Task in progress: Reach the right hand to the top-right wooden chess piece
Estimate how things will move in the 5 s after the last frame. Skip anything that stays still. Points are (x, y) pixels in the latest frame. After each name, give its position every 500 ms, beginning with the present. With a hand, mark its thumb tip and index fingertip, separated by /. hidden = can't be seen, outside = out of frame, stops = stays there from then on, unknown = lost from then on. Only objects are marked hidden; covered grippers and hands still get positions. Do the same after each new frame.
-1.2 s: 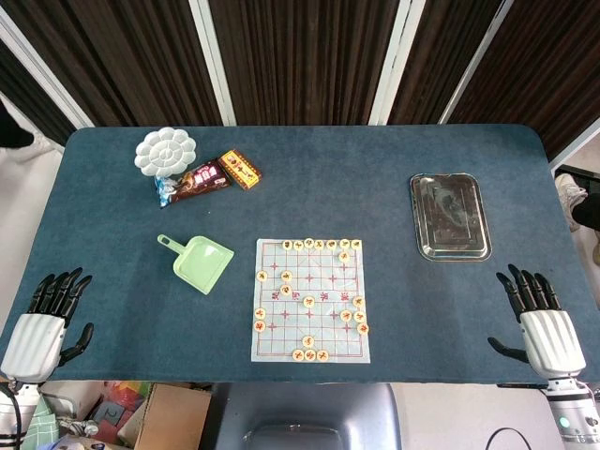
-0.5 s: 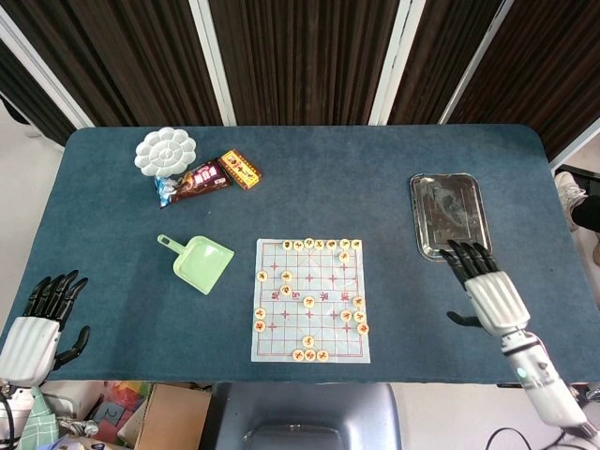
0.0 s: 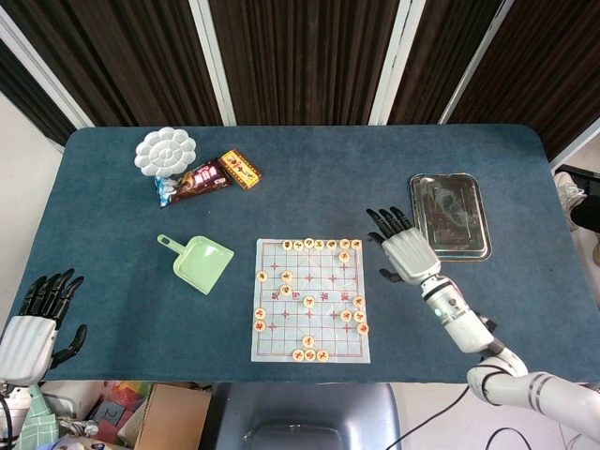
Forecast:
round wooden chess piece: (344, 256) (344, 256) (344, 256) (344, 256) (345, 256) (348, 253) (350, 242) (346, 242) stops
left robot hand: (83, 325)/(82, 278) (82, 323)/(82, 276) (81, 323)/(80, 275) (80, 323)/(78, 275) (79, 323)/(77, 275) (79, 323)/(77, 275) (78, 323)/(75, 274) (76, 322)/(73, 273) (74, 322)/(71, 273) (74, 324)/(71, 275) (79, 329)/(80, 280)
right robot hand: (381, 271)/(369, 234) (357, 262)/(347, 239) (348, 265)/(339, 246) (345, 265)/(337, 249) (345, 264)/(338, 249) (348, 259)/(341, 246) (351, 249)/(345, 236) (347, 248)/(342, 235) (352, 250)/(342, 227) (385, 269)/(374, 223) (483, 327)/(492, 268)

